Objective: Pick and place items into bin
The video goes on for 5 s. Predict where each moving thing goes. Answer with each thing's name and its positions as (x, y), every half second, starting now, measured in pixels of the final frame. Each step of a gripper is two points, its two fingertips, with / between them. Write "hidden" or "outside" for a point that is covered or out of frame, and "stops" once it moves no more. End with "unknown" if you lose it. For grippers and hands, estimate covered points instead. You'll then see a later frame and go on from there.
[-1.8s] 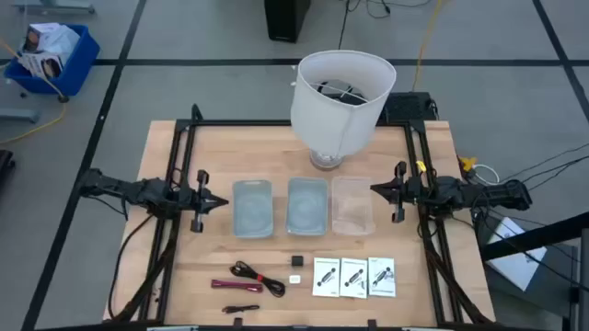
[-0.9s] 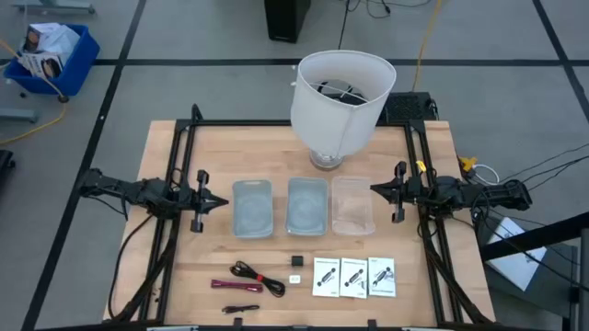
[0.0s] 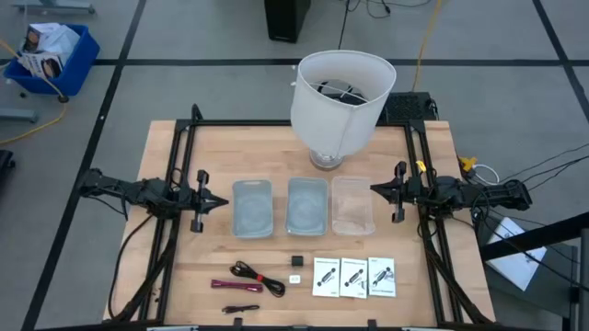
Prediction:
robot's left gripper: (229, 202)/(229, 203) (229, 202)/(229, 203) (229, 202)/(229, 203) (229, 202)/(229, 203) (229, 202)/(229, 203) (228, 202)/(228, 203) (228, 191)/(228, 192) (236, 200)/(236, 201) (270, 235)/(270, 236) (282, 255)/(280, 263) (276, 269)/(272, 287)

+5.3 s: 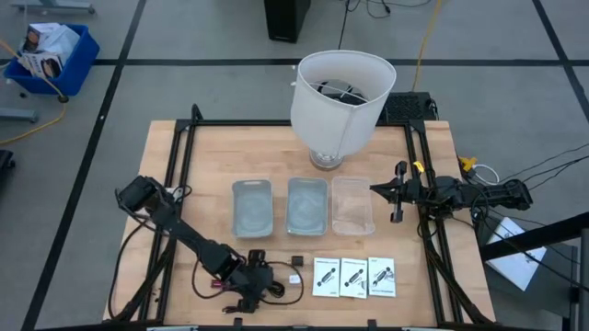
black cable with red tie: (258, 279) (260, 280) (261, 280) (259, 251) (256, 222) (254, 205) (254, 207) (255, 210) stops
robot's left gripper: (269, 278)/(266, 297) (272, 277)/(268, 293) (274, 287)/(273, 289) (276, 237)/(276, 239) (271, 200)/(273, 201) (260, 197)/(262, 198) (258, 201)/(259, 202) (258, 198)/(259, 199) (259, 200)/(262, 203) (255, 203)/(261, 212) (247, 245)/(248, 254)

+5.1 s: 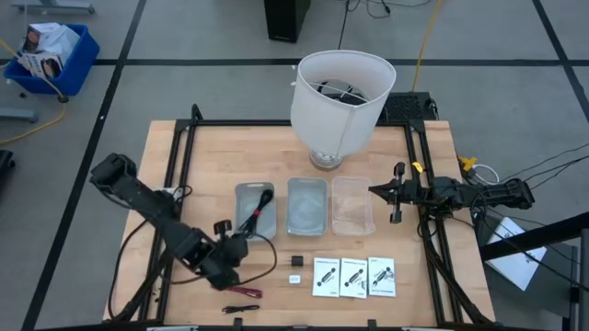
magenta cable bundle: (237, 289) (237, 289) (237, 289) (237, 289) (242, 281) (252, 251) (255, 220) (256, 211) (256, 207) (256, 210) (255, 213)
robot's left gripper: (245, 250)/(245, 255) (252, 272)/(252, 274) (247, 283)/(245, 298) (241, 282)/(239, 300) (245, 285)/(245, 287) (259, 247)/(260, 248) (266, 215)/(267, 216) (256, 200)/(257, 201) (256, 203)/(257, 204) (258, 206)/(260, 208) (256, 202)/(263, 210)

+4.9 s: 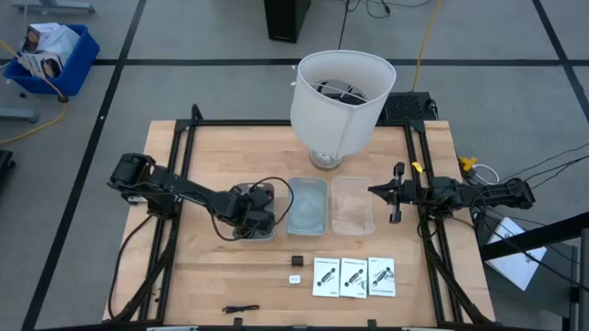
small black cable: (240, 309) (240, 309) (240, 309) (240, 309) (240, 309) (240, 309) (240, 309) (241, 307) (244, 296) (252, 248) (258, 211)
robot's left gripper: (256, 203)/(263, 210) (253, 199)/(263, 209) (263, 221)/(268, 235) (261, 274)/(261, 292) (252, 300)/(252, 317) (243, 299)/(243, 316) (243, 300)/(242, 316) (246, 299)/(244, 314) (251, 301)/(251, 302) (263, 238)/(263, 238) (260, 208)/(260, 208)

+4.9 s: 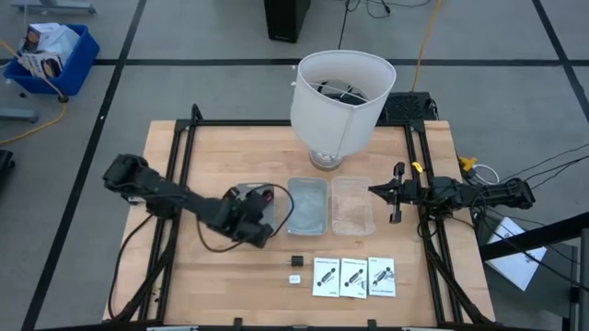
small black cable: (258, 210) (258, 217) (258, 221) stops
robot's left gripper: (260, 208)/(260, 208) (259, 209)/(259, 209) (258, 209)/(263, 216) (262, 202)/(265, 211) (266, 234)/(266, 234) (253, 211)/(253, 211) (254, 194)/(254, 196) stops
robot's right gripper: (368, 190)/(368, 190) (368, 190)/(368, 190) (368, 190)/(368, 190) (368, 190)/(368, 190) (368, 190)/(368, 190) (368, 199)/(368, 198) (362, 215)/(358, 199) (335, 253)/(326, 234) (317, 285)/(303, 270) (301, 285)/(288, 270) (297, 287)/(286, 272)

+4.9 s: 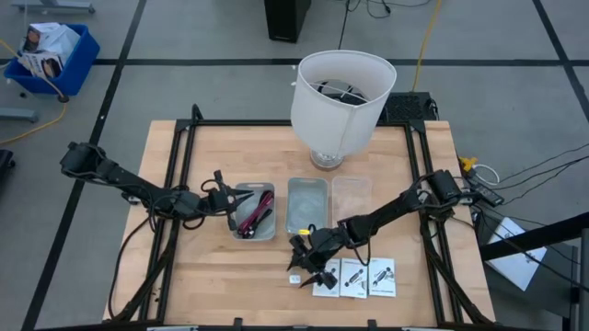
white charger cube: (294, 279) (294, 279) (293, 276) (293, 276) (293, 276) (293, 276) (293, 276) (293, 276) (294, 276) (295, 276) (305, 232)
robot's left gripper: (254, 192)/(254, 194) (254, 193)/(254, 195) (254, 196)/(255, 199) (255, 204)/(255, 206) (267, 228)/(267, 229) (284, 271)/(284, 274) (288, 269)/(288, 285) (292, 267)/(293, 284) (296, 271)/(297, 287) (295, 285)/(293, 291) (309, 229)/(309, 236)
robot's right gripper: (297, 286)/(286, 271) (295, 286)/(285, 272) (291, 277)/(283, 262) (313, 259)/(311, 256) (337, 222)/(337, 222) (355, 213)/(355, 213) stops

